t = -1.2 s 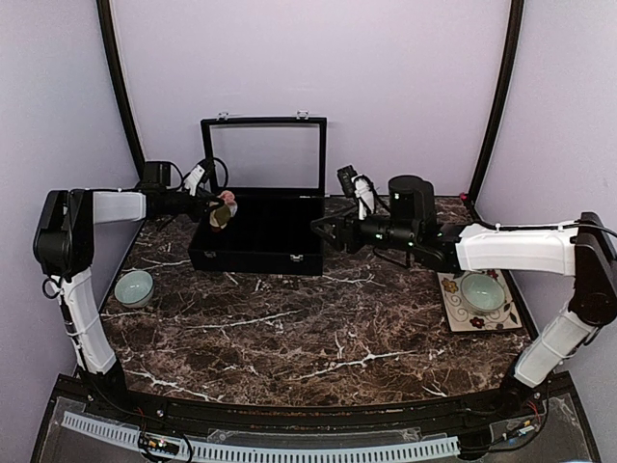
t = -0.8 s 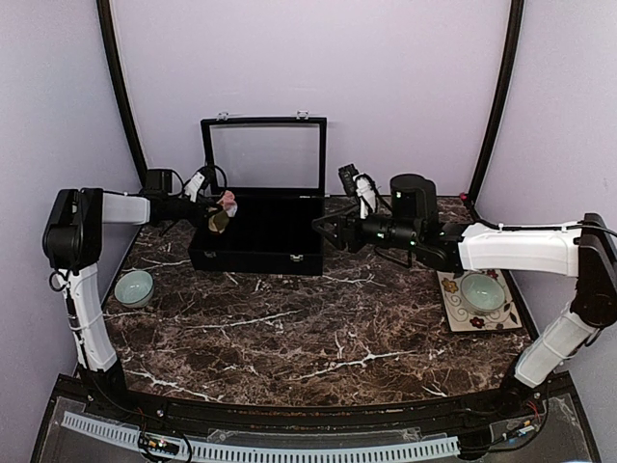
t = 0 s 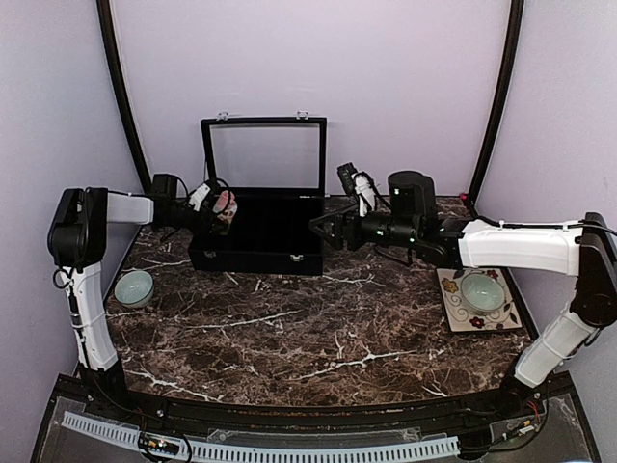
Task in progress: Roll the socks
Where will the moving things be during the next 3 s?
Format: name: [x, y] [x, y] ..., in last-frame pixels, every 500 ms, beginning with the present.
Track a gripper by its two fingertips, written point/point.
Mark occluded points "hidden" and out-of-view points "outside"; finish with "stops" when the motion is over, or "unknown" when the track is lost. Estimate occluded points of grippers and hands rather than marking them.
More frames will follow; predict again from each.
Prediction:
robot's left gripper: [216, 216]/[226, 225] [186, 177]/[207, 190] [169, 260]/[193, 269] [154, 250]/[183, 260] [153, 245]/[182, 255] stops
robot's right gripper: [311, 225]/[327, 217] [330, 216]/[361, 206] [437, 247]/[475, 244] [477, 255]/[513, 259] [464, 245]/[497, 247] stops

